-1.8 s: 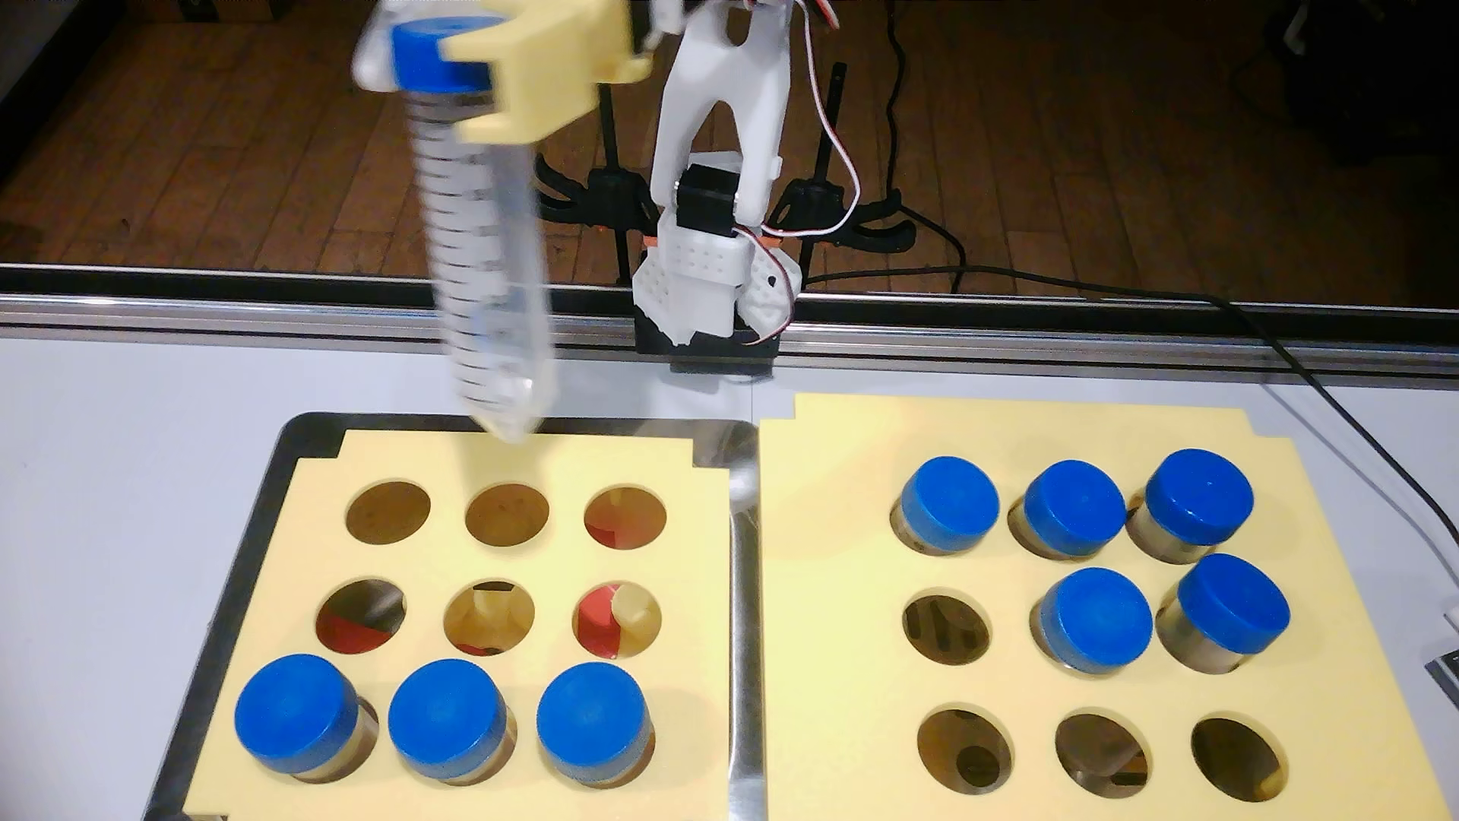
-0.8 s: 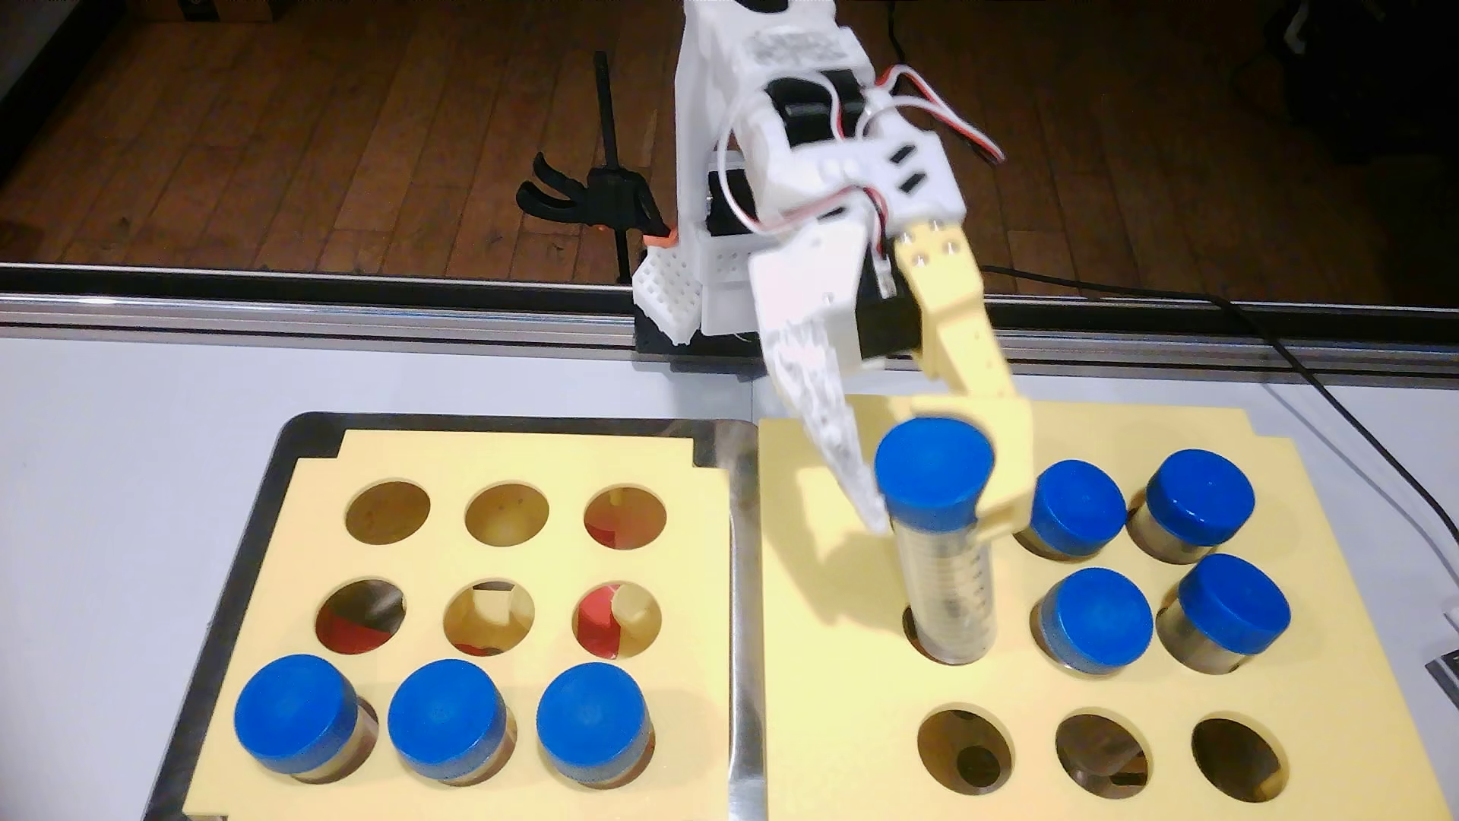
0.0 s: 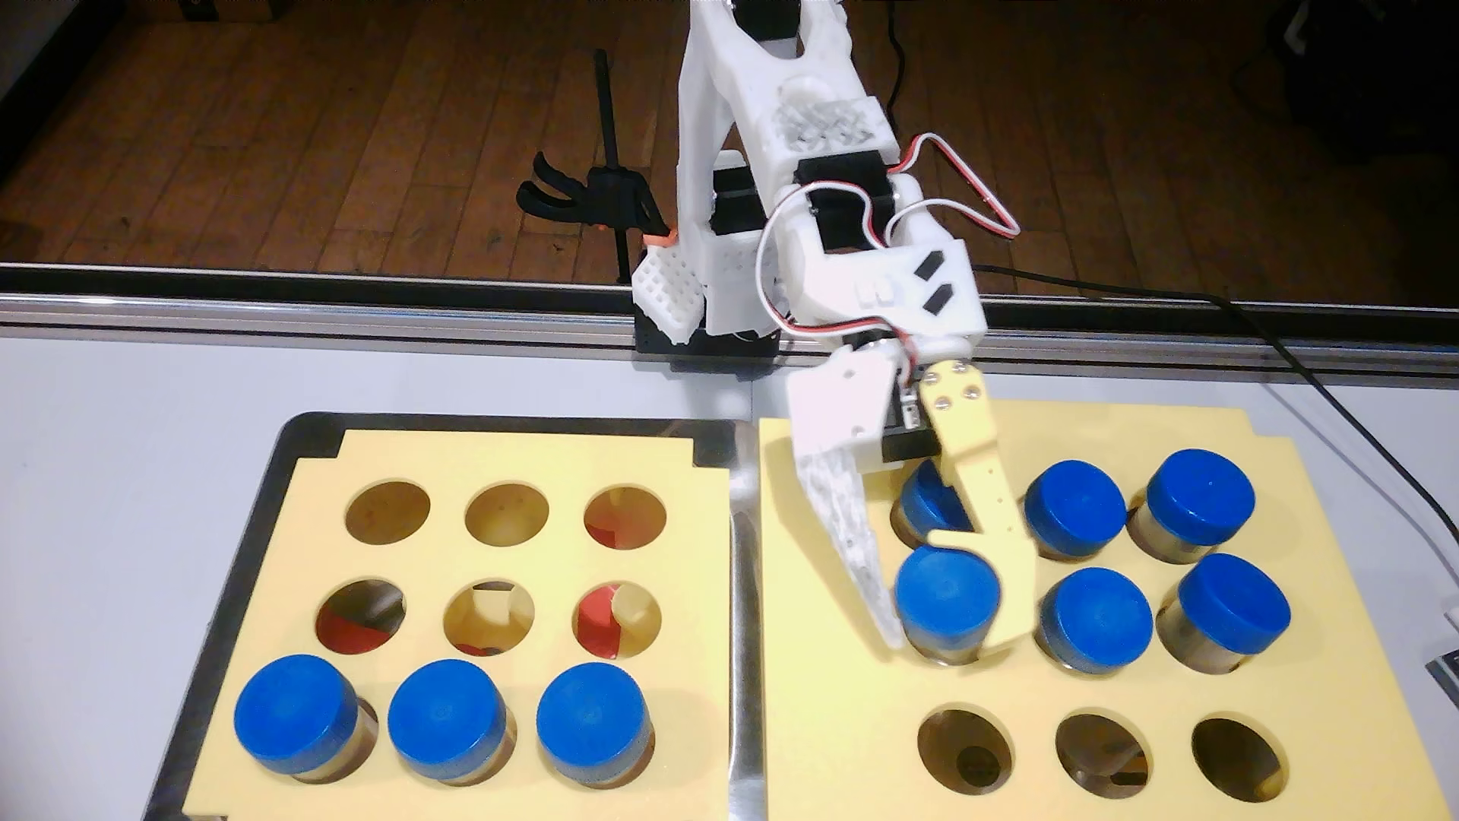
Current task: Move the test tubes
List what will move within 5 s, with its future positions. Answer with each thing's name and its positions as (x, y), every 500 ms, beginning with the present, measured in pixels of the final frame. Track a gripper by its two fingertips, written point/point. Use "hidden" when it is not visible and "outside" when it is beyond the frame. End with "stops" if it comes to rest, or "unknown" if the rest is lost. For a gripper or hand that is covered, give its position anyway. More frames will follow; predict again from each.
blue-capped test tube: (597, 732) (597, 732) (597, 732) (596, 732) (596, 732) (593, 606) (698, 328) (1132, 440) (1257, 640) (1246, 717) (1245, 737)
white and yellow gripper: (898, 645)/(987, 652) (757, 550)/(953, 543) (588, 572)/(748, 591) (564, 650)/(695, 670) (541, 727)/(643, 749) (511, 594)/(607, 622) (590, 205)/(713, 226) (1070, 369)/(1184, 348) (1241, 619)/(1335, 599) (1223, 716)/(1354, 670) (959, 691)/(1128, 665)

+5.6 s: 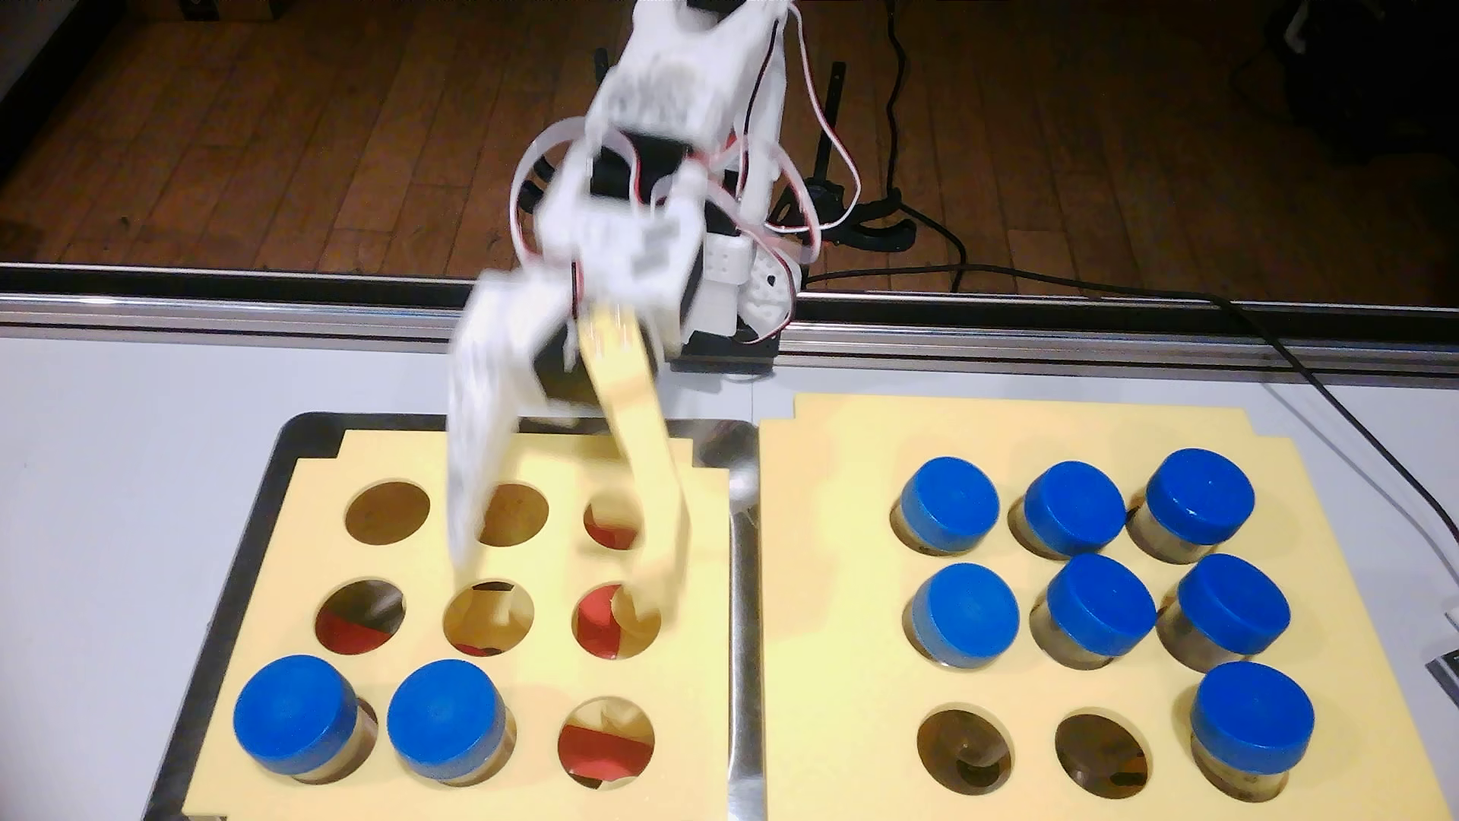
blue-capped test tube: (456, 730) (456, 730) (451, 722) (577, 499) (810, 265) (1108, 538) (1112, 716) (1122, 739) stops
white and yellow gripper: (460, 577)/(647, 627) (399, 688)/(560, 743) (370, 729)/(474, 775) (472, 435)/(577, 460) (682, 122)/(826, 127) (1040, 506)/(1158, 502) (1078, 743)/(1170, 734) (894, 737)/(1078, 734) (340, 433)/(515, 493) (267, 593)/(415, 686) (221, 700)/(347, 778)

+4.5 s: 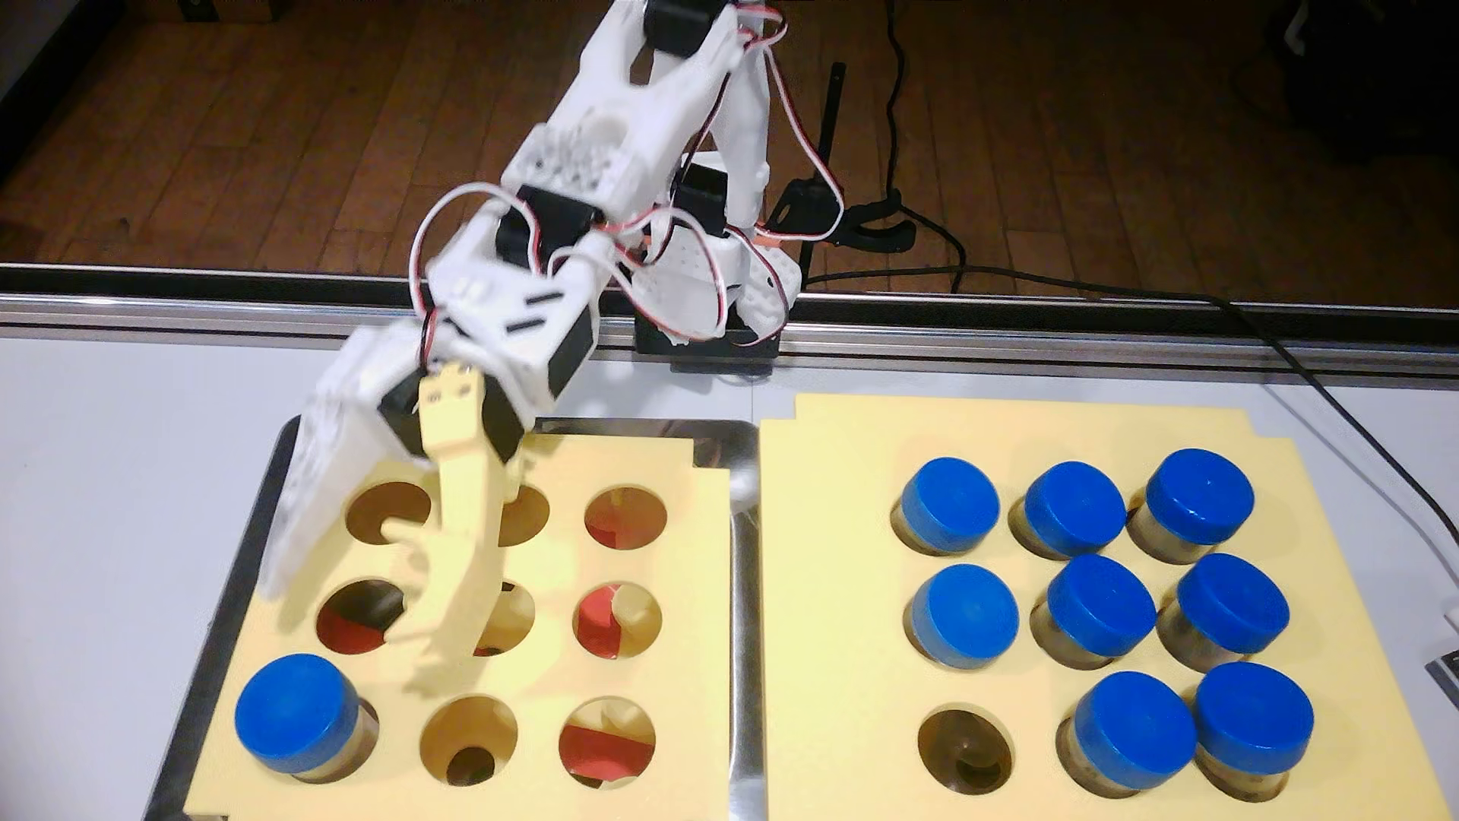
blue-capped test tube: (310, 725) (310, 725) (425, 499) (540, 273) (866, 469) (947, 650) (953, 696) (959, 717) (964, 734) stops
white and yellow gripper: (267, 593)/(415, 686) (221, 700)/(347, 778) (336, 410)/(467, 456) (451, 120)/(587, 135) (775, 381)/(906, 379) (867, 616)/(986, 613) outside outside outside outside outside

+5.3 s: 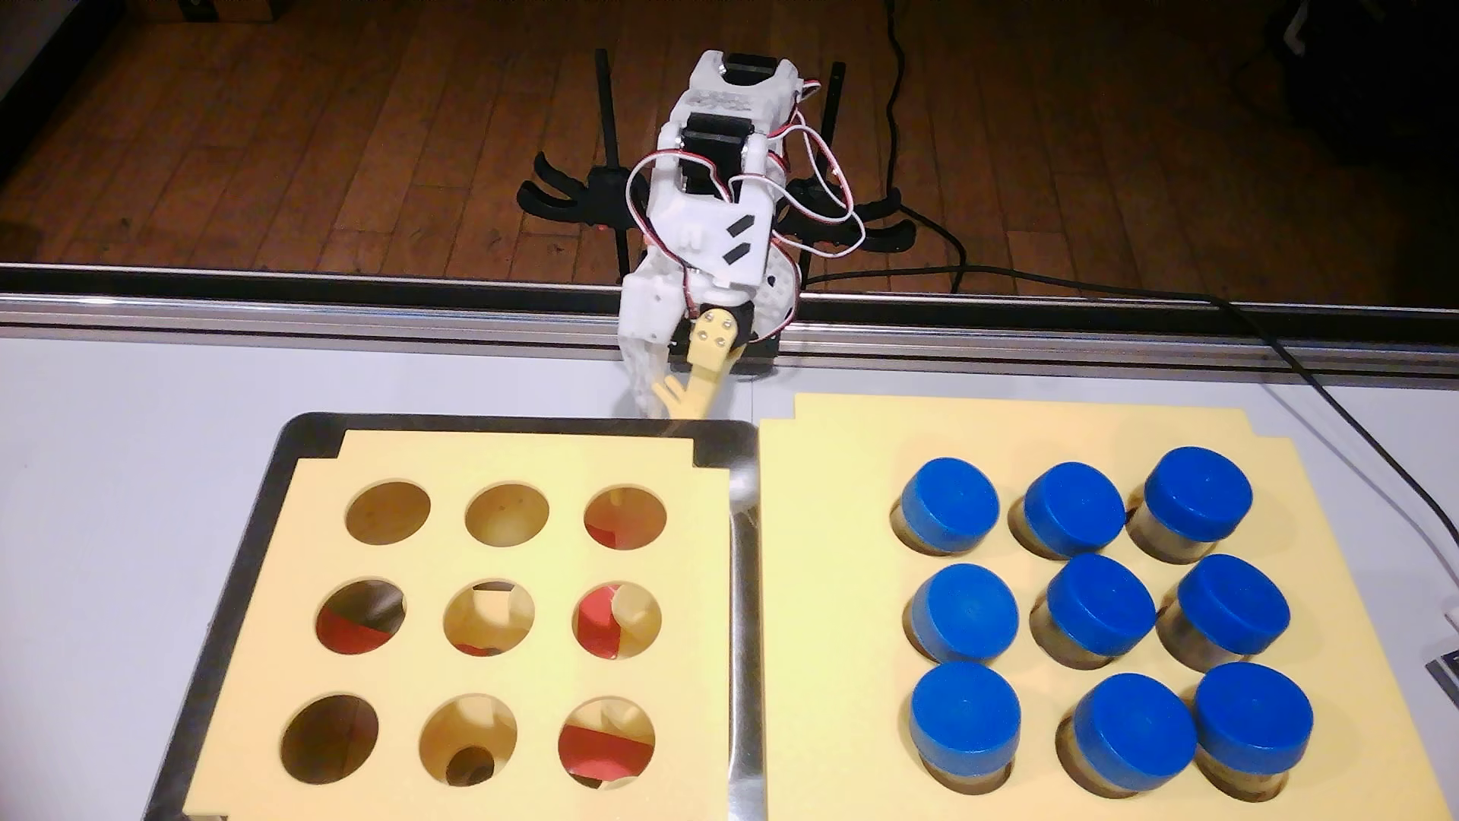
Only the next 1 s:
white and yellow gripper: (650, 410)/(679, 422) (677, 416)/(717, 424) (679, 417)/(720, 424)

